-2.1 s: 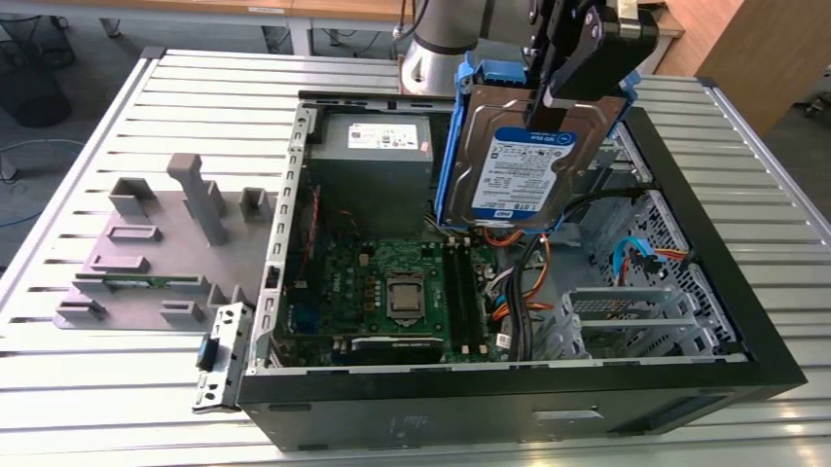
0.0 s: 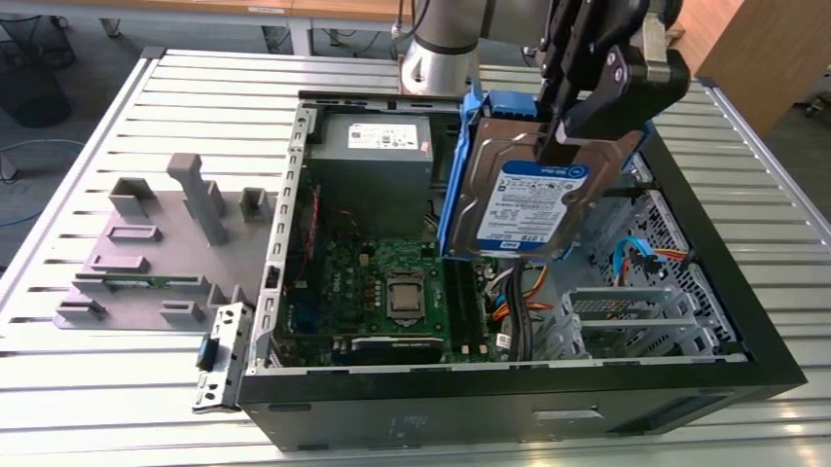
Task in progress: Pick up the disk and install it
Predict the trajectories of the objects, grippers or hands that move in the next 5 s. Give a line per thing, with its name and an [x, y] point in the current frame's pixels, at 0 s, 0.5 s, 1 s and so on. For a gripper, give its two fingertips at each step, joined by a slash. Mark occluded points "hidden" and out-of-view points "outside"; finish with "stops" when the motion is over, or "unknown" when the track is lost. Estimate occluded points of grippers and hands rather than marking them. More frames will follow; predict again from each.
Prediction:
hard disk in blue caddy: [535, 179] [540, 193] [544, 206] [548, 218] [553, 226] [566, 230] [582, 233] [601, 234] [621, 235] [642, 236] [663, 236]
gripper: [544, 131]/[551, 158] [549, 145]/[556, 173] [553, 159]/[562, 189] [558, 172]/[566, 204] [562, 181]/[571, 213] [575, 185]/[584, 218] [596, 186]/[607, 219] [621, 187]/[633, 220] [649, 188]/[663, 221] [677, 189]/[692, 221] [703, 190]/[719, 222]

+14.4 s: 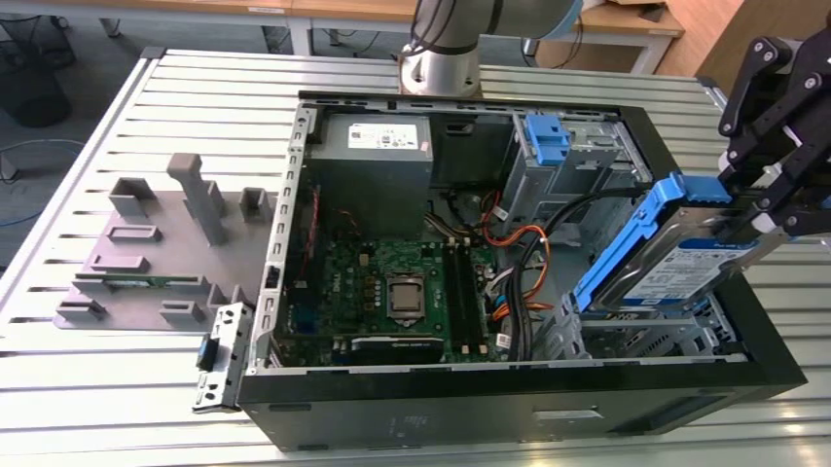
hard disk in blue caddy: [679, 244] [678, 245] [677, 246] [676, 247] [675, 248] [673, 250] [670, 254] [667, 257] [664, 260] [660, 265] [656, 269]
gripper: [714, 203]/[731, 233] [713, 204]/[730, 233] [713, 204]/[730, 234] [712, 205]/[729, 235] [711, 206]/[728, 236] [708, 210]/[724, 240] [703, 215]/[719, 244] [698, 220]/[714, 250] [693, 226]/[708, 255] [687, 232]/[702, 261] [682, 239]/[695, 267]

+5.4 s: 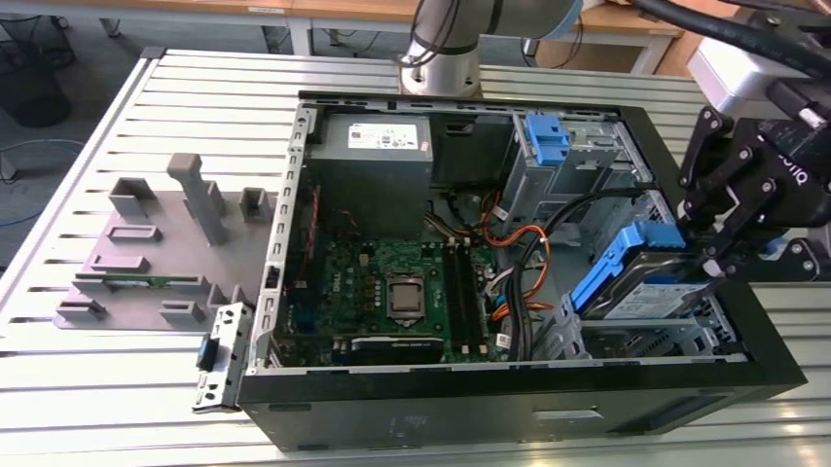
hard disk in blue caddy: [653, 272] [650, 276] [647, 279] [643, 282] [640, 285] [637, 288] [635, 291] [634, 292] [614, 312] [606, 320] [606, 320]
gripper: [677, 244]/[690, 272] [672, 249]/[685, 277] [667, 255]/[679, 283] [664, 258]/[676, 286] [659, 264]/[671, 291] [653, 271]/[664, 298] [651, 273]/[662, 299] [651, 273]/[662, 300] [650, 268]/[664, 303] stops

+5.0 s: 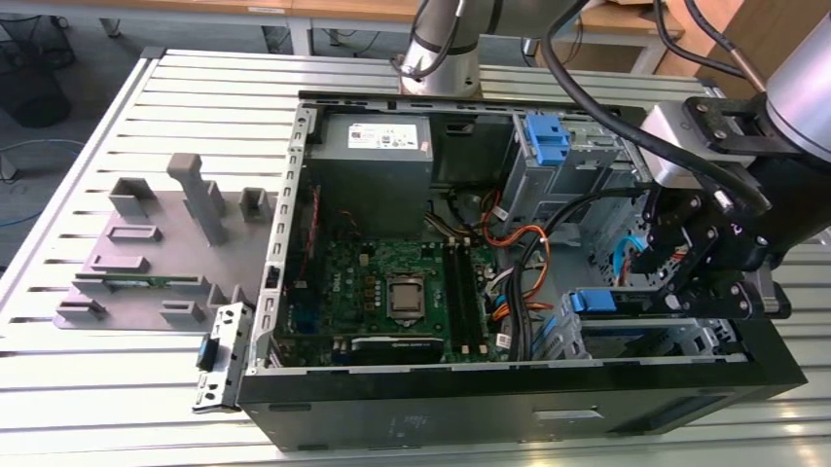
gripper: [645, 270]/[659, 304] [641, 269]/[654, 304] [641, 269]/[654, 304] [640, 269]/[654, 304] [641, 269]/[654, 304] [642, 268]/[656, 303] [646, 263]/[660, 298] [651, 258]/[666, 293] stops

